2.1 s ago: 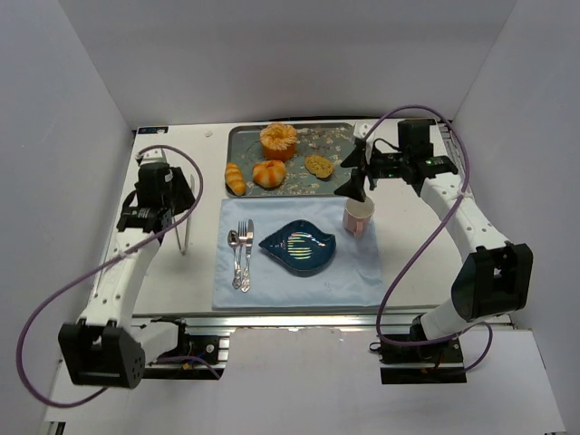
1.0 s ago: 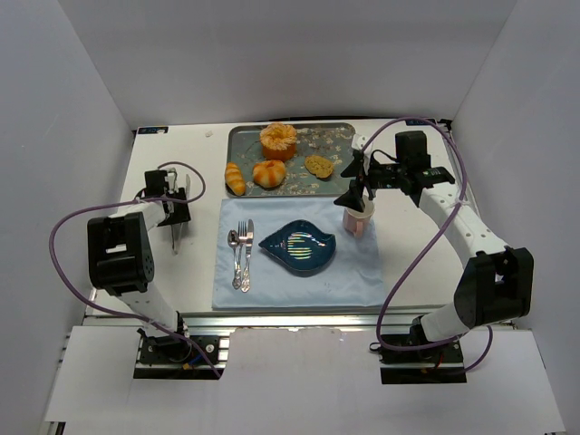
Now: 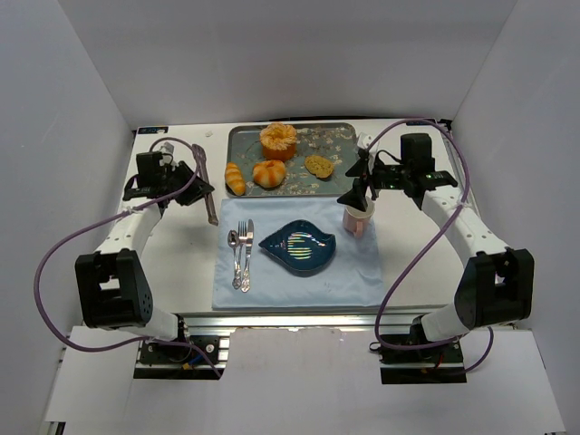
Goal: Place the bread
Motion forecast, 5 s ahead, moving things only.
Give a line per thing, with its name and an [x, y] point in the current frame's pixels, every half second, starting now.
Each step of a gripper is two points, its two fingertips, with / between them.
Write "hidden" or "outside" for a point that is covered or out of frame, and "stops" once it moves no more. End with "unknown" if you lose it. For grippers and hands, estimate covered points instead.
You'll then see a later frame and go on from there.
metal tongs: [206, 184] [209, 189] [212, 195] [221, 196] [222, 197] [222, 197] [224, 193] [238, 209] [260, 241] [266, 261] [268, 260]
croissant: [235, 179] [235, 179] [235, 179] [236, 179] [235, 179] [237, 178] [243, 173] [265, 186] [301, 221] [310, 247] [312, 249]
robot's left gripper: [208, 192]/[212, 188] [209, 199]/[215, 192] [210, 205]/[217, 198] [220, 206]/[228, 199] [221, 208]/[229, 200] [224, 205]/[229, 201] [226, 198]/[229, 195] [242, 212]/[246, 209] [262, 254]/[266, 252] [267, 269]/[272, 266] [266, 270]/[273, 265]

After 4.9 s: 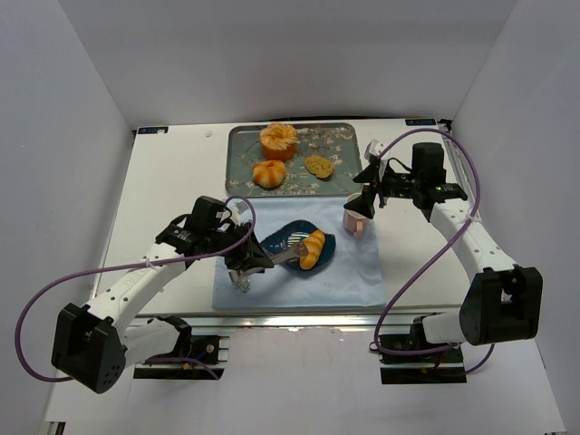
metal tongs: [268, 260] [268, 262] [266, 260] [260, 241] [242, 195] [240, 188] [241, 191] stops
robot's left gripper: [266, 270]/[273, 265] [263, 272]/[272, 268] [261, 270]/[271, 266] [254, 251]/[264, 247] [241, 204]/[246, 194] [242, 196]/[246, 185] [242, 200]/[247, 189] [244, 199]/[249, 188] [244, 198]/[249, 186] [247, 198]/[249, 191] [248, 197]/[250, 192]

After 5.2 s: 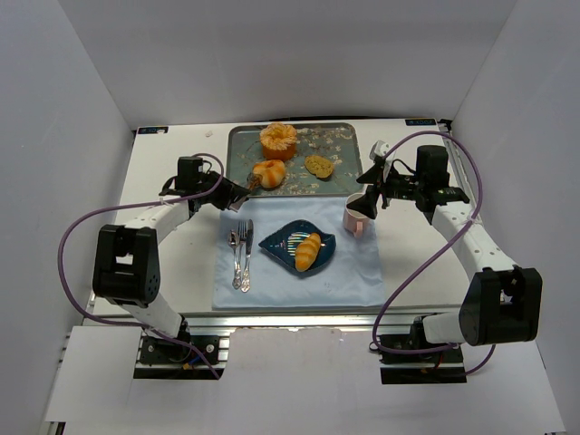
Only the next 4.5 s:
metal tongs: [245, 192] [245, 198] [246, 213] [249, 238] [254, 246] [254, 247] [254, 249] [248, 248] [228, 231] [199, 202]
round striped bread roll: [269, 173] [276, 177] [286, 193] [298, 223] [302, 235] [301, 237] stops
robot's left gripper: [248, 196]/[250, 192] [248, 192]/[249, 188] [248, 223]/[250, 219] [254, 246]/[256, 242] [256, 252]/[259, 248] [254, 258]/[259, 248] [252, 261]/[259, 250] [248, 257]/[252, 250] [239, 217]/[242, 215] [197, 212]/[201, 211]

